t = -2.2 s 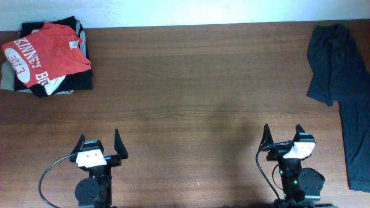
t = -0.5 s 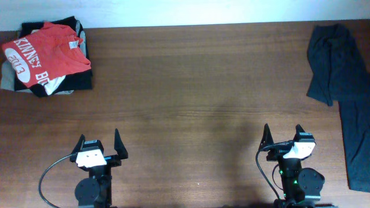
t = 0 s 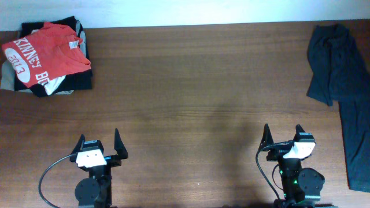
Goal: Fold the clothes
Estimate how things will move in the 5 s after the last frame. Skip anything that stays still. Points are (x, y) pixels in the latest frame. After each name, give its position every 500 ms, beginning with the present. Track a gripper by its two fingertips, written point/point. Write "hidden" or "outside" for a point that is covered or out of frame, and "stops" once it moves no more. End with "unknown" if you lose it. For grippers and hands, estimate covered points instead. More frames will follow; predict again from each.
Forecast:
dark green T-shirt: (347, 95) (347, 95) (347, 95) (347, 95) (347, 95) (347, 95) (339, 96) (302, 101) (229, 105) (212, 109) (212, 109)
robot's right gripper: (267, 125)/(297, 126) (259, 127)/(287, 124) (244, 140)/(259, 126) (284, 80)/(313, 88) (313, 69)/(338, 79) (311, 88)/(328, 94) (316, 92)/(318, 93) (240, 79)/(240, 79) (152, 140)/(153, 140) (164, 87)/(189, 78) (167, 95)/(181, 90)

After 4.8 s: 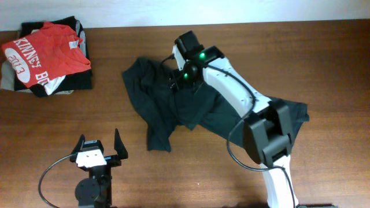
dark green T-shirt: (212, 109) (212, 109) (210, 107) (207, 101) stops
robot's left gripper: (85, 136)/(116, 130) (85, 136)/(116, 130) (85, 136)/(116, 130) (85, 136)/(116, 130) (85, 136)/(116, 130) (105, 124)/(136, 132) (128, 106)/(152, 114) (158, 146)/(183, 149) (156, 147)/(182, 145) (164, 147)/(173, 146) (163, 143)/(177, 142)
robot's right gripper: (169, 87)/(188, 81) (165, 100)/(175, 96) (178, 78)/(178, 78) (231, 45)/(257, 44) (257, 48)/(293, 55) (228, 109)/(260, 115) (270, 92)/(301, 108) (281, 91)/(311, 108) (274, 93)/(304, 108) (274, 93)/(304, 108) (272, 96)/(300, 110)

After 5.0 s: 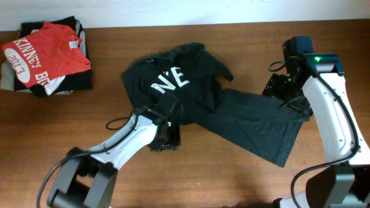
dark green T-shirt: (207, 101) (207, 101) (207, 101) (207, 101) (207, 101) (205, 102) (202, 103) (198, 105) (198, 105) (193, 134) (188, 163)
robot's left gripper: (163, 143)/(177, 142) (170, 146)/(170, 146) (164, 145)/(168, 145) (165, 144)/(165, 144) (163, 137)/(163, 137) (108, 134)/(108, 134) (106, 134)/(106, 134) (109, 133)/(109, 133) (111, 132)/(111, 132) (100, 120)/(100, 120) outside
robot's right gripper: (272, 96)/(300, 110) (272, 96)/(300, 110) (272, 96)/(300, 110) (272, 96)/(300, 110) (271, 98)/(299, 112) (253, 134)/(279, 148) (248, 154)/(270, 169) (255, 159)/(275, 180) (262, 162)/(269, 171) (283, 139)/(283, 139) (349, 128)/(349, 128)

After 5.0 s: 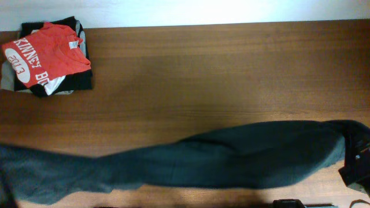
dark green T-shirt: (188, 163) (192, 156) (191, 147) stops
robot's left gripper: outside (36, 36)/(36, 36) (98, 77)/(125, 68) (102, 94)/(129, 86) (114, 93)/(138, 88) (124, 94)/(141, 91) (130, 95)/(136, 94) (130, 95)/(136, 94) (130, 94)/(136, 93) (127, 93)/(127, 93) (122, 84)/(124, 84)
robot's right gripper: (349, 128)/(349, 128) (312, 58)/(318, 63) (254, 83)/(281, 94) (249, 108)/(276, 115) (251, 112)/(269, 117) (251, 111)/(269, 116) (252, 112)/(271, 118) (257, 120)/(271, 127) (262, 121)/(264, 123) (265, 113)/(265, 113) (265, 107)/(265, 107)

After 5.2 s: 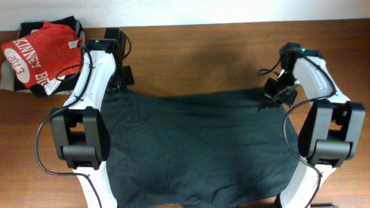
dark green T-shirt: (194, 146) (200, 151) (202, 155) (203, 156) (203, 157) (202, 152) (201, 135) (201, 135) (201, 136) (201, 133) (200, 129)
robot's left gripper: (121, 90)/(121, 90) (118, 116)/(118, 116) (122, 148)/(122, 148) (109, 161)/(131, 158) (134, 142)/(134, 142) (128, 132)/(128, 132) (108, 86)/(108, 86) (108, 83)/(108, 83) (131, 119)/(131, 119) (120, 96)/(120, 95) (61, 72)/(89, 57)
robot's right gripper: (267, 106)/(268, 106) (280, 96)/(280, 96) (288, 99)/(288, 99) (282, 98)/(300, 106) (267, 113)/(268, 113) (273, 113)/(273, 113) (278, 100)/(278, 100) (289, 82)/(289, 82) (265, 107)/(265, 107) (274, 99)/(274, 99) (312, 67)/(327, 77)

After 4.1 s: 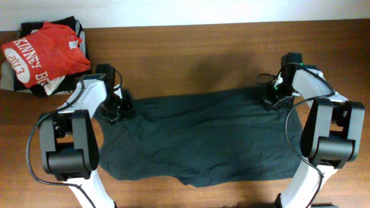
dark green T-shirt: (201, 136) (200, 132) (200, 128) (199, 125) (201, 125) (203, 125) (204, 124) (206, 124) (205, 121) (200, 110) (198, 106)
robot's left gripper: (131, 119)/(131, 119) (103, 94)/(115, 88) (51, 70)/(83, 52) (107, 173)/(130, 158) (125, 161)/(140, 151) (135, 144)/(135, 144) (123, 129)/(144, 116) (117, 140)/(140, 126) (128, 137)/(129, 137) (128, 111)/(128, 111) (123, 103)/(136, 96)
robot's right gripper: (267, 106)/(267, 106) (279, 99)/(279, 99) (308, 72)/(341, 90) (254, 140)/(280, 153) (244, 141)/(268, 154) (249, 140)/(269, 154) (249, 146)/(270, 161) (276, 154)/(294, 179) (284, 171)/(284, 171) (289, 134)/(289, 134) (278, 96)/(291, 117)

